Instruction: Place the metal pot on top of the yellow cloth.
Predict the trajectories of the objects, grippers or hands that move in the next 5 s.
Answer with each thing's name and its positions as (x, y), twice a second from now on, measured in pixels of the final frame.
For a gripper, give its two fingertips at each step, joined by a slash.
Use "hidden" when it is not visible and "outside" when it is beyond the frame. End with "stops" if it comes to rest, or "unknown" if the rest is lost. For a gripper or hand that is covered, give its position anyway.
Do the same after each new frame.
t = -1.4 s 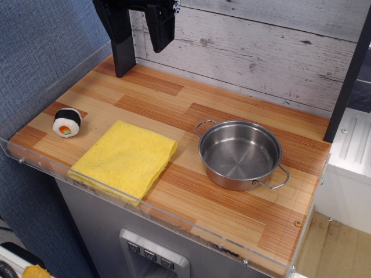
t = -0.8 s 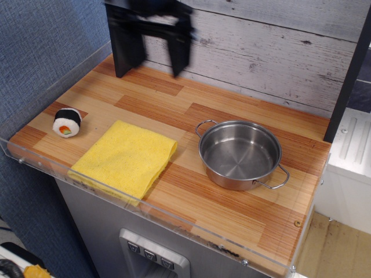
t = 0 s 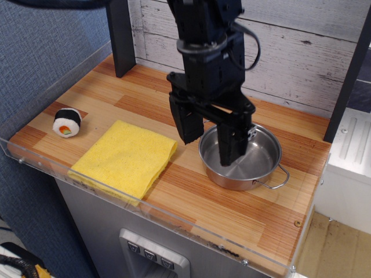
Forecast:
metal pot: (241, 155) (241, 155) (241, 155) (240, 155) (239, 155) (234, 156) (230, 155) (216, 156) (223, 131) (191, 118) (128, 116)
black robot gripper: (190, 142)/(230, 164) (208, 146)/(244, 171) (232, 154)/(267, 180) (227, 159)/(256, 186) (206, 161)/(230, 188) (213, 170)/(235, 201) (220, 175)/(237, 201) (223, 176)/(234, 194) (243, 142)/(255, 155) (216, 123)/(229, 133) (153, 120)/(166, 130)

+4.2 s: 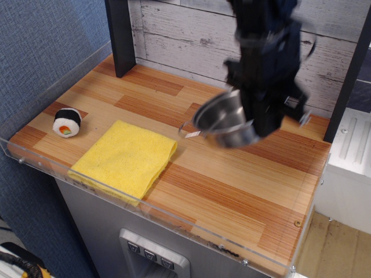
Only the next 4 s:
metal pot: (229, 119) (166, 117) (103, 116) (97, 132) (100, 143) (118, 148) (129, 152) (127, 153) (122, 157)
black robot gripper: (253, 125)/(266, 136) (191, 122)/(204, 132) (128, 119)/(141, 129) (121, 135)/(134, 144) (122, 143)/(135, 153) (142, 153)/(155, 162) (154, 159)/(167, 168) (151, 162)/(166, 169) (141, 169)/(161, 170)

